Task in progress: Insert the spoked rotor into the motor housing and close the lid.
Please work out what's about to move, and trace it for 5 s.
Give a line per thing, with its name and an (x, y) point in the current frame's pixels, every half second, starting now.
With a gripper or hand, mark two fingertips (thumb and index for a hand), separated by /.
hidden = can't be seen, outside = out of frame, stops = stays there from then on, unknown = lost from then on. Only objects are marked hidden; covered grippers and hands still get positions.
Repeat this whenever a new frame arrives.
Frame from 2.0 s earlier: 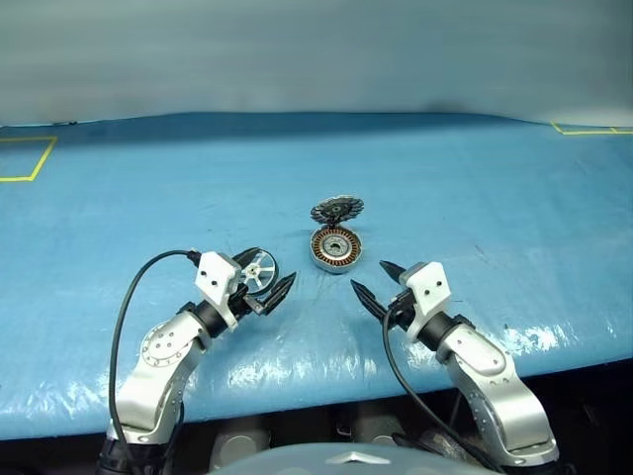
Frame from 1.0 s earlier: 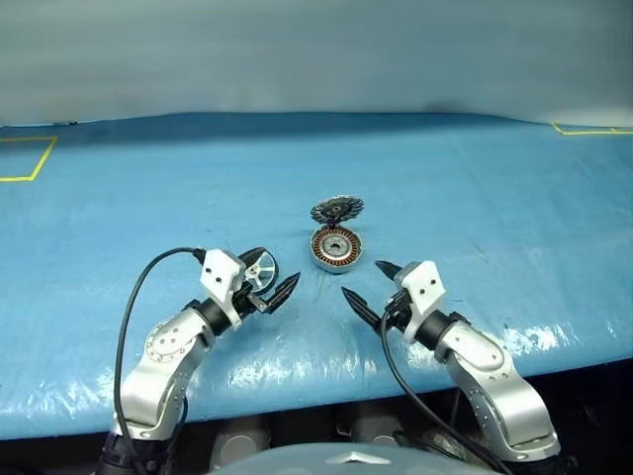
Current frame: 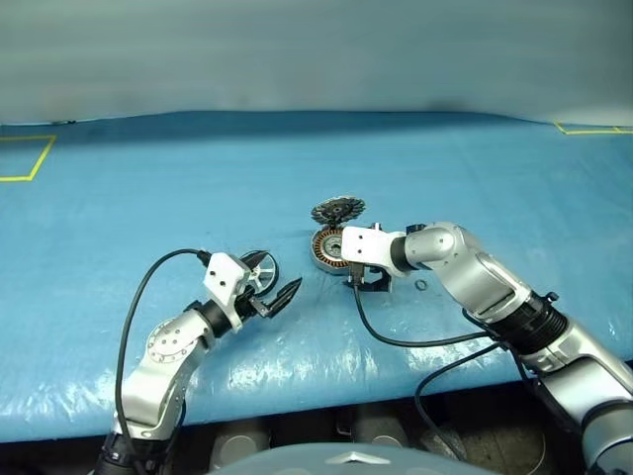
round motor housing with lid: (336, 237) (336, 237) (337, 251) (334, 269) (338, 269) (335, 259) (273, 217) (272, 217) (268, 217) stops
left gripper: (268, 251)/(302, 278) (264, 254)/(299, 279) (265, 254)/(300, 279) (272, 252)/(306, 280) (274, 251)/(308, 280) (283, 249)/(315, 281) (287, 249)/(318, 282) (273, 247)/(306, 277) (244, 257)/(281, 279) (241, 259)/(278, 282) (247, 256)/(285, 280)
right gripper: (342, 282)/(351, 237) (336, 278)/(345, 235) (338, 277)/(344, 256) (336, 296)/(343, 271) (345, 299)/(355, 256) (354, 299)/(378, 258) (355, 294)/(383, 256) (323, 274)/(332, 227) (287, 251)/(272, 218) (281, 249)/(270, 214) (278, 247)/(267, 219)
human hand: outside outside outside outside (392, 253)/(379, 240) (354, 252)/(354, 230) (303, 208)/(295, 204) (557, 290)/(556, 280) (561, 304)/(567, 291) outside outside

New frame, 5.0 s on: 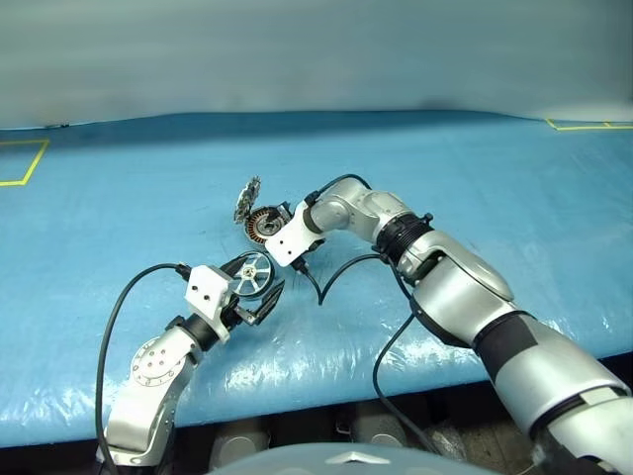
round motor housing with lid: (263, 218) (268, 219) (324, 238) (348, 258) (337, 261) (336, 272) stops
left gripper: (247, 256)/(285, 280) (249, 254)/(285, 278) (261, 254)/(298, 280) (274, 255)/(308, 281) (272, 257)/(305, 284) (269, 260)/(302, 287) (272, 261)/(305, 288) (277, 258)/(309, 287) (285, 254)/(315, 285) (291, 250)/(320, 285) (288, 255)/(319, 288)
right gripper: (278, 247)/(267, 219) (282, 246)/(276, 227) (338, 271)/(335, 250) (353, 291)/(353, 270) (339, 292)/(339, 267) (332, 304)/(332, 265) (347, 303)/(355, 264) (374, 294)/(395, 269) (390, 289)/(413, 280) (402, 285)/(425, 288) (401, 284)/(413, 280)

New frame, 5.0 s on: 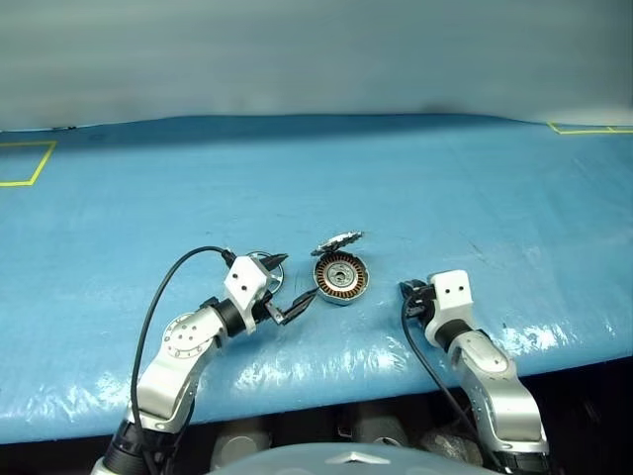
small metal washer: (416, 283) (370, 252) (350, 265) (338, 272) (337, 272) (336, 272) (335, 272) (337, 272) stops
right gripper: (401, 284)/(413, 280) (364, 253)/(375, 247) (345, 268)/(354, 260) (334, 276)/(342, 268) (332, 275)/(342, 267) (331, 275)/(341, 266) (328, 275)/(339, 265) (322, 272)/(336, 260) (322, 272)/(334, 257) (322, 280)/(328, 275) (318, 280)/(324, 275)

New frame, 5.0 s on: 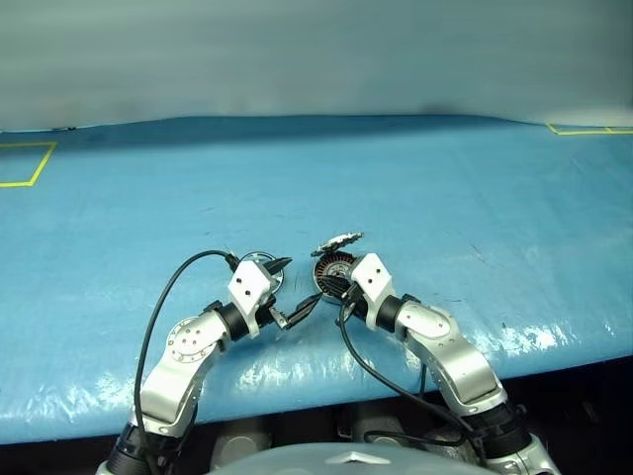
round motor housing with lid: (340, 270) (340, 270) (340, 270) (340, 270) (340, 270) (340, 270) (341, 271) (343, 273) (346, 276) (358, 281) (372, 287)
small metal washer: (339, 274) (340, 276) (340, 276) (340, 276) (340, 276) (340, 276) hidden hidden hidden (358, 285) (372, 290)
left gripper: (292, 258)/(323, 292) (295, 259)/(325, 294) (299, 255)/(327, 292) (297, 257)/(326, 292) (296, 259)/(325, 292) (290, 257)/(321, 290) (272, 246)/(303, 278) (276, 248)/(307, 280) (281, 250)/(311, 283) (284, 251)/(315, 285) (286, 251)/(316, 285)
right gripper: (318, 280)/(324, 275) (344, 272)/(349, 268) (340, 257)/(344, 251) (335, 252)/(338, 245) (328, 257)/(332, 249) (325, 262)/(329, 250) (328, 276)/(332, 250) (335, 278)/(339, 251) (342, 280)/(346, 252) (358, 286)/(362, 257) (374, 286)/(378, 260)

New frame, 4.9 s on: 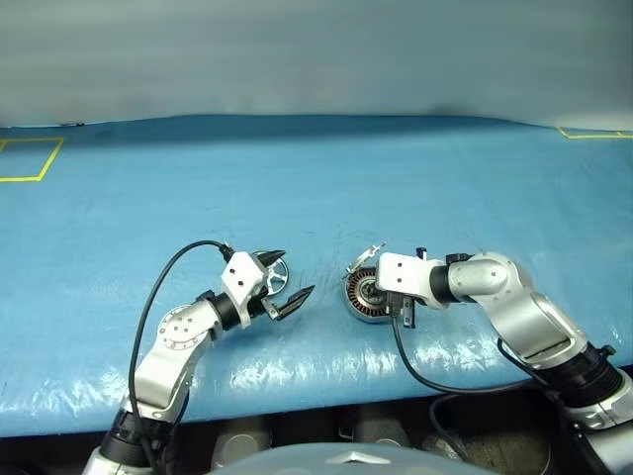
left gripper: (286, 251)/(315, 285) (288, 251)/(318, 285) (293, 252)/(321, 287) (292, 252)/(321, 287) (294, 255)/(322, 290) stops
right gripper: (374, 288)/(379, 259) (373, 276)/(376, 262) (364, 285)/(367, 277) (359, 284)/(363, 277) (358, 266)/(362, 260) (362, 255)/(367, 249) (371, 270)/(375, 264) (364, 284)/(368, 278) stops

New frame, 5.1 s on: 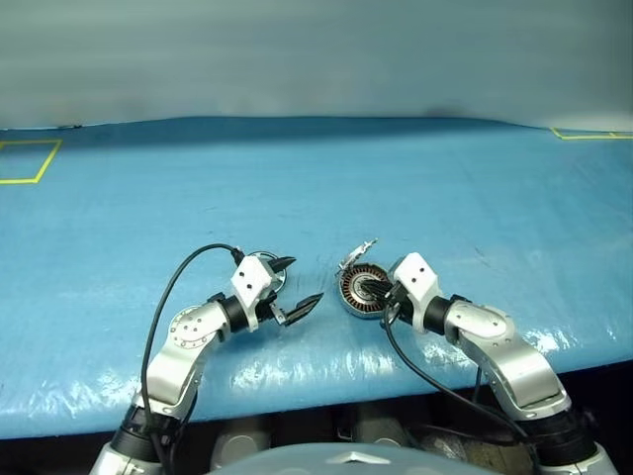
round motor housing with lid: (365, 282) (356, 270) (340, 259) (337, 260) (337, 260) (336, 260) (328, 261) (328, 262) (331, 263) stops
small metal washer: (366, 287) (357, 275) (340, 263) (338, 264) (338, 264) (336, 265) (328, 267) (328, 267) (331, 268) stops
left gripper: (296, 258)/(324, 293) (297, 259)/(325, 293) (298, 257)/(326, 292) (299, 257)/(327, 292) (307, 255)/(333, 292) (304, 259)/(331, 296) (294, 254)/(320, 291) (262, 231)/(281, 275) (268, 235)/(271, 280) (275, 247)/(271, 280) (267, 254)/(268, 294)
right gripper: (359, 286)/(363, 280) (352, 274)/(356, 268) (335, 263)/(340, 257) (336, 257)/(341, 252) (364, 251)/(369, 246) (360, 268)/(365, 262) (346, 289)/(350, 283) (340, 295)/(343, 289) (326, 289)/(330, 283) stops

